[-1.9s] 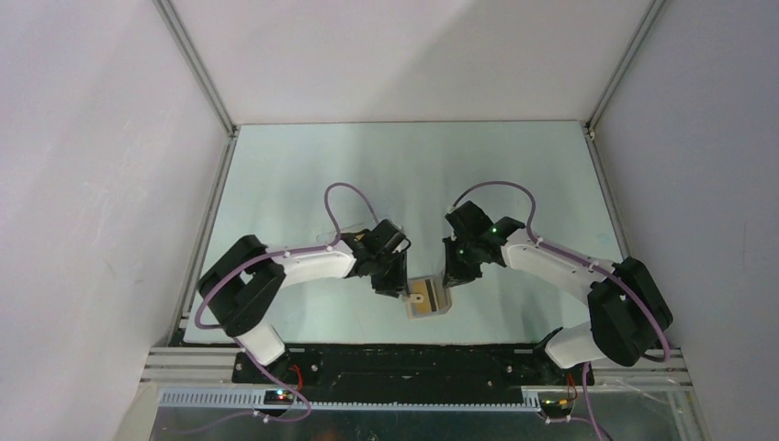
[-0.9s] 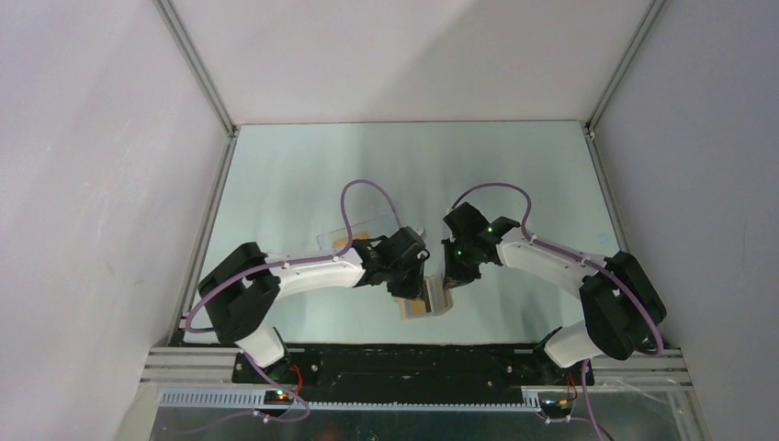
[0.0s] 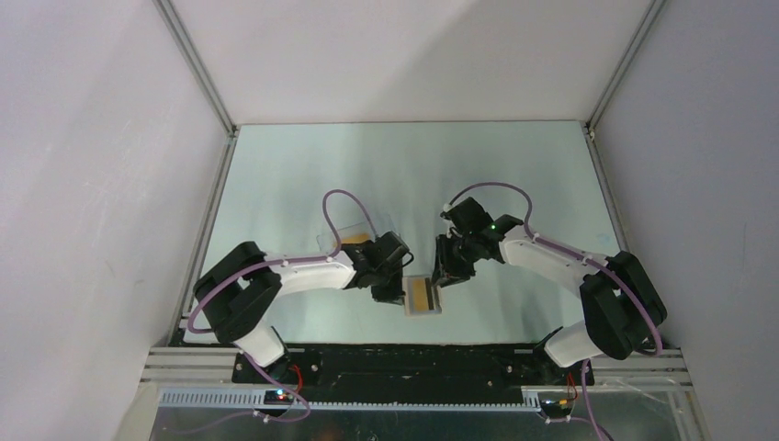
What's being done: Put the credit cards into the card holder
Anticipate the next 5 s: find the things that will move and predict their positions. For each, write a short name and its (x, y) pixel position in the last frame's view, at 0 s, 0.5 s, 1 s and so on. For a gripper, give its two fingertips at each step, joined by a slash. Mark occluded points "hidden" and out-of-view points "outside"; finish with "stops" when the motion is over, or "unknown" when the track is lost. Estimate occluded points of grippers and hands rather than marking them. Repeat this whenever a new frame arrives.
robot's left gripper: (403, 301)/(403, 301) (404, 301)/(404, 301) (394, 292)/(398, 292) (376, 286)/(378, 286) (390, 288)/(391, 288) (399, 296)/(400, 296) (401, 295)/(401, 295) (406, 292)/(406, 292) (410, 292)/(410, 292) (405, 287)/(408, 286) (389, 293)/(392, 292)
robot's right gripper: (432, 284)/(439, 285) (413, 292)/(425, 294) (411, 292)/(418, 293) stops

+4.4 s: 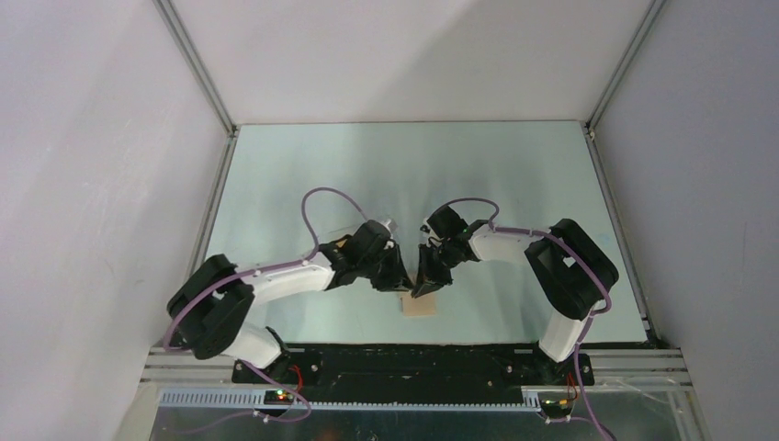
robot's left gripper: (409, 287)/(412, 286) (389, 292)/(391, 291) (404, 289)/(406, 289) (408, 292)/(409, 292) stops

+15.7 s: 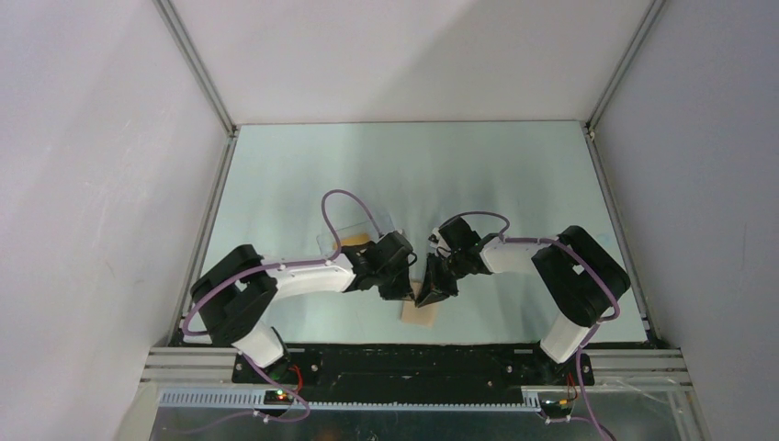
robot's left gripper: (413, 297)/(413, 297) (414, 297)/(414, 297) (411, 302)/(411, 302) (410, 303)/(410, 303) (410, 303)/(410, 303) (410, 303)/(410, 303) (406, 302)/(408, 302) (398, 288)/(403, 288) (407, 286)/(409, 286) (413, 295)/(413, 295) (411, 301)/(411, 301)

